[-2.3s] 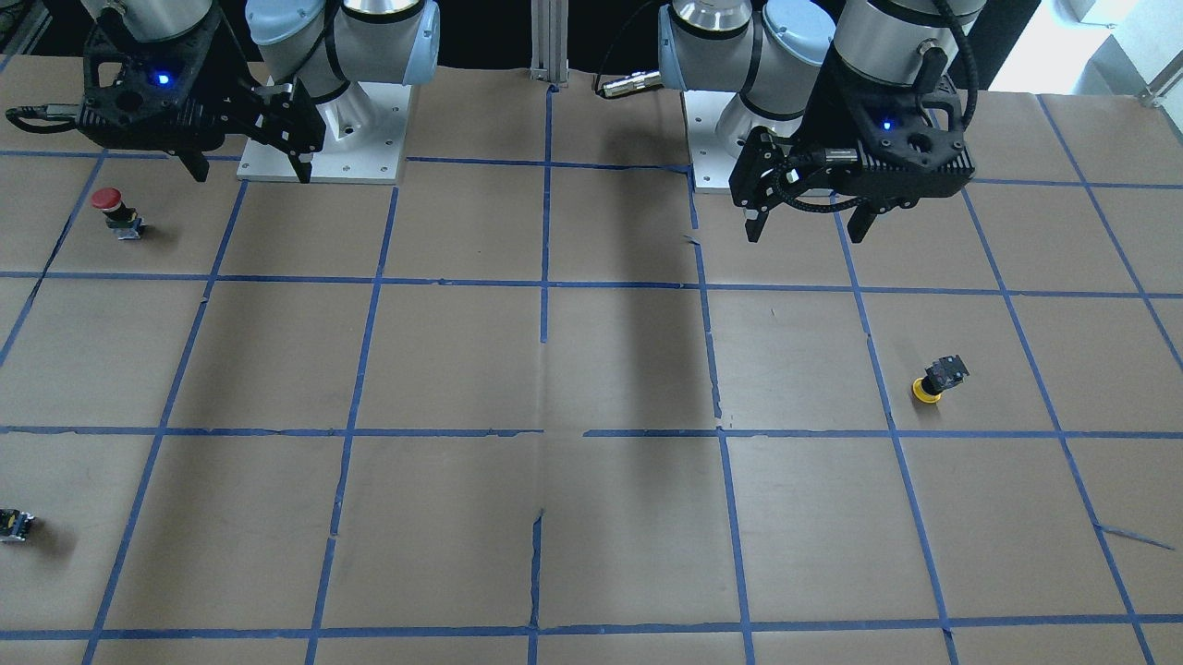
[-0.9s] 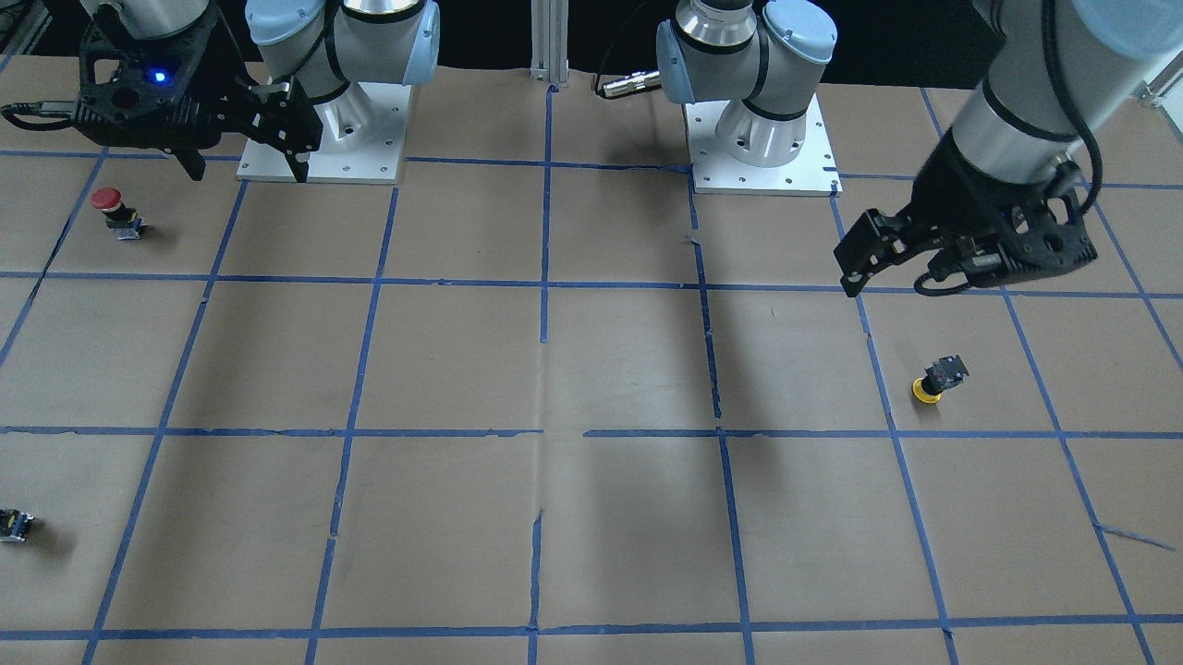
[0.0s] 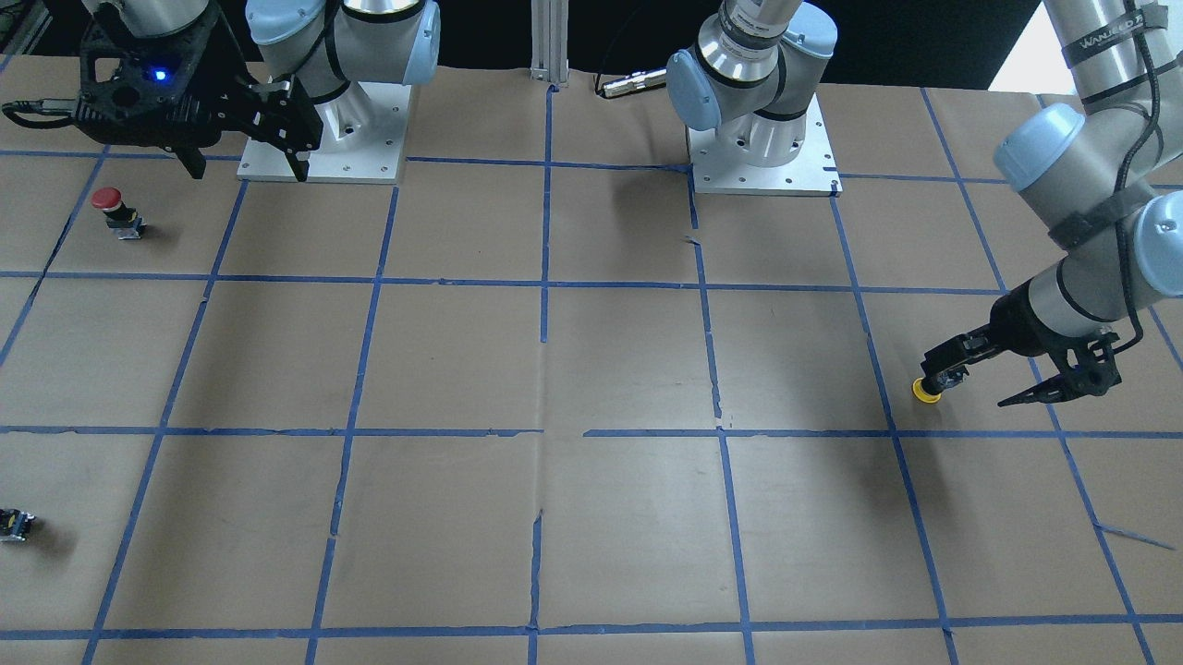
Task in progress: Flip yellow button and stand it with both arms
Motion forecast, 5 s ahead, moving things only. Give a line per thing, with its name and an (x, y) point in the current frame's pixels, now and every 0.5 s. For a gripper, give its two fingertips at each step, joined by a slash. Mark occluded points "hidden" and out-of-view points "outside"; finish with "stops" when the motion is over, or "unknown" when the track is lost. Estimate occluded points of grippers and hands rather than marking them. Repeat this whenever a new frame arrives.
yellow push button: (939, 381) (939, 381) (939, 381) (901, 382) (810, 386) (718, 387) (622, 362) (527, 337) (484, 306) (455, 274) (431, 254)
robot's left gripper: (976, 351)/(922, 368) (973, 358)/(924, 374) (958, 363)/(923, 374) (945, 372)/(927, 377) (872, 381)/(856, 385) (738, 369)/(725, 375) (619, 348)/(610, 360) (541, 315)/(535, 330) (503, 276)/(500, 298) (480, 247)/(480, 274) (452, 225)/(451, 254)
robot's right gripper: (300, 176)/(205, 173) (299, 176)/(204, 174) (299, 176)/(204, 174) (298, 176)/(204, 174) (298, 176)/(204, 174) (282, 183)/(189, 177) (245, 204)/(173, 173) (276, 254)/(242, 202) (318, 290)/(308, 226) (360, 289)/(360, 221) (387, 288)/(389, 219)

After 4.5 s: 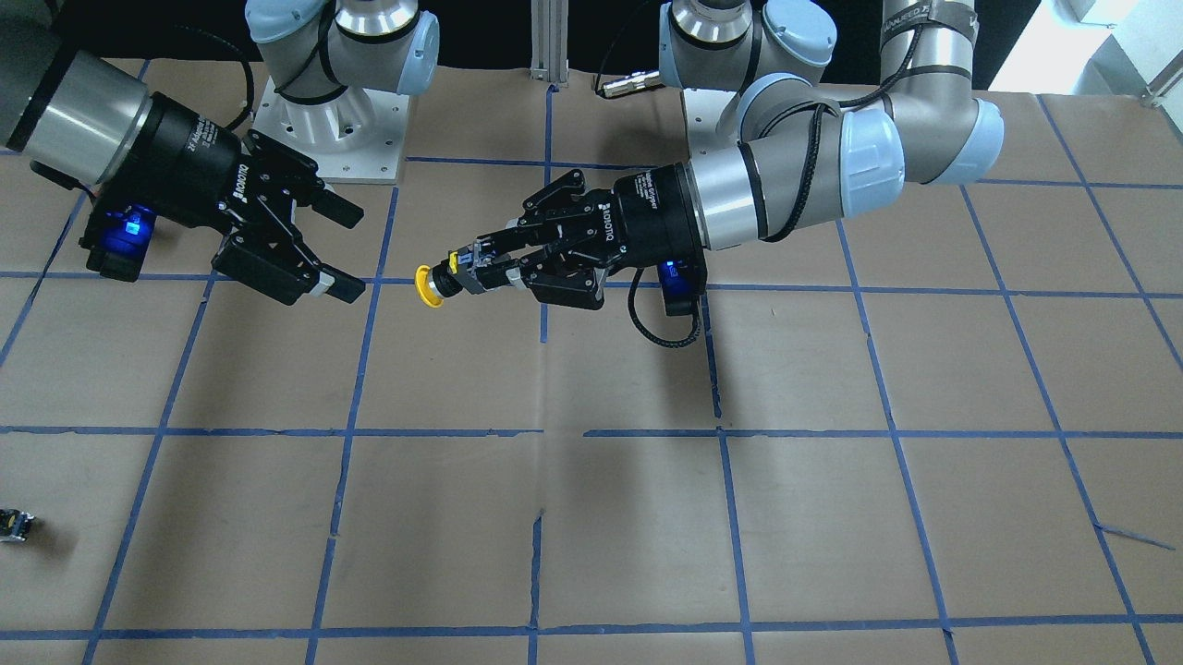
yellow push button: (457, 275) (433, 256) (415, 241) (411, 237) (409, 231) (408, 228) (408, 228) (410, 233) (413, 242) (414, 250) (390, 259)
robot's left gripper: (482, 248)/(481, 275) (453, 226)/(453, 256) (443, 215)/(443, 245) (441, 208)/(441, 239) (440, 206)/(440, 237) (439, 202)/(440, 233) (440, 202)/(440, 233) (440, 205)/(440, 236) (440, 206)/(440, 237) (447, 192)/(448, 258) (451, 184)/(451, 260)
robot's right gripper: (357, 289)/(356, 221) (385, 288)/(387, 219) (391, 286)/(393, 220) (390, 276)/(396, 212) (396, 271)/(402, 210) (396, 271)/(404, 208) (396, 269)/(404, 213) (405, 258)/(409, 228) stops

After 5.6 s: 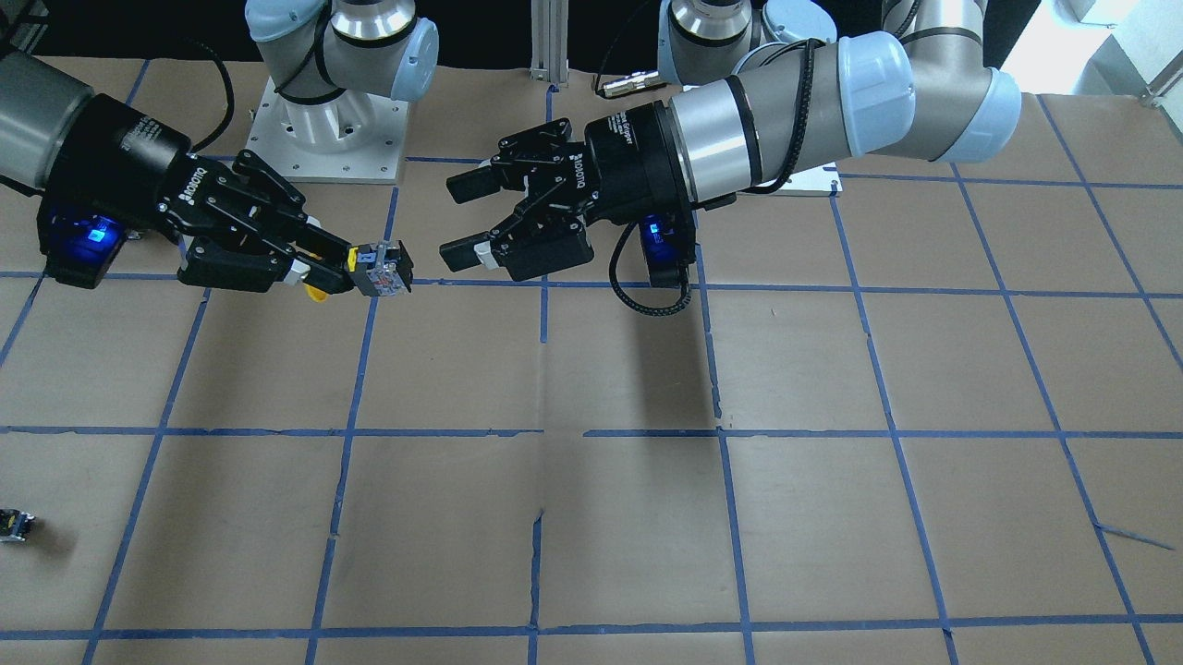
yellow push button: (360, 270) (259, 288) (157, 307) (67, 325) (54, 341) (41, 356) (33, 368) (37, 370) (42, 372) (47, 373) (54, 373)
robot's left gripper: (452, 191)/(447, 254) (464, 237)/(454, 290) (480, 276)/(462, 325) (508, 291)/(467, 328) (601, 223)/(537, 240) (749, 175)/(672, 176) (834, 177)/(749, 166) (842, 172)/(757, 161) stops
robot's right gripper: (343, 279)/(349, 254) (290, 294)/(287, 275) (181, 303)/(162, 290) (68, 328)/(44, 314) (36, 352)/(17, 334) (24, 371)/(13, 350) (36, 367)/(28, 345) (42, 356)/(37, 334) (45, 374)/(43, 353) (46, 379)/(43, 356) (48, 392)/(41, 340)

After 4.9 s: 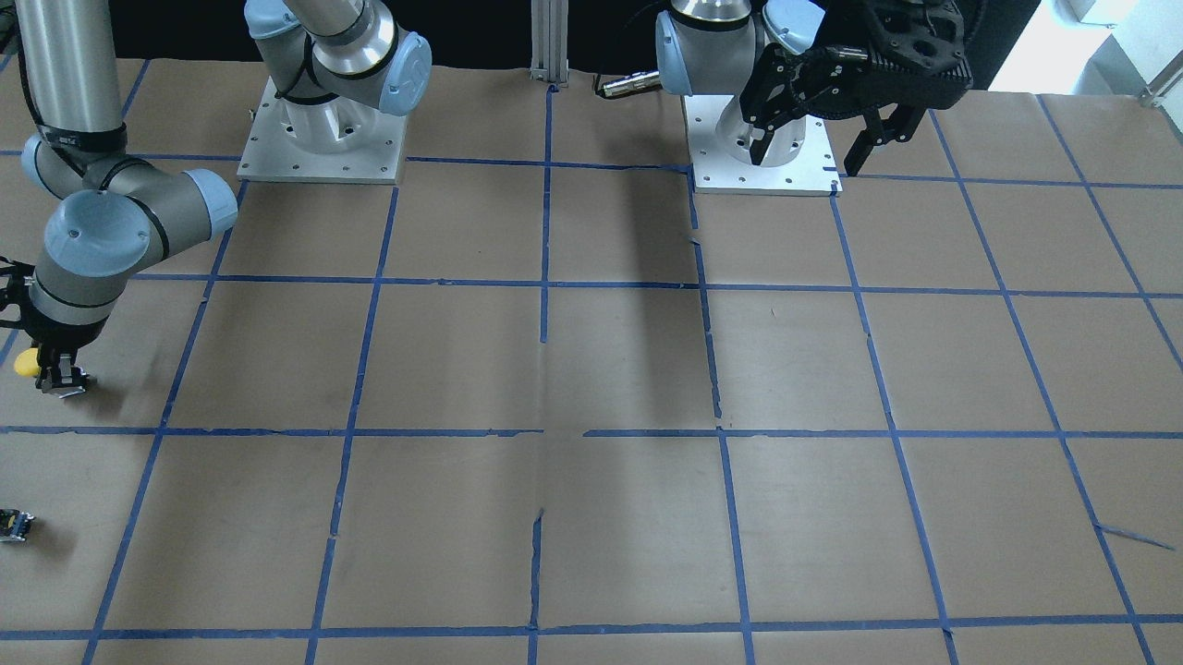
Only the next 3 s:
robot's right gripper: (48, 388)/(42, 346) (36, 388)/(22, 325) (39, 369)/(3, 305) (99, 332)/(41, 274) (200, 278)/(118, 249) (300, 218)/(210, 209) (331, 209)/(241, 204)

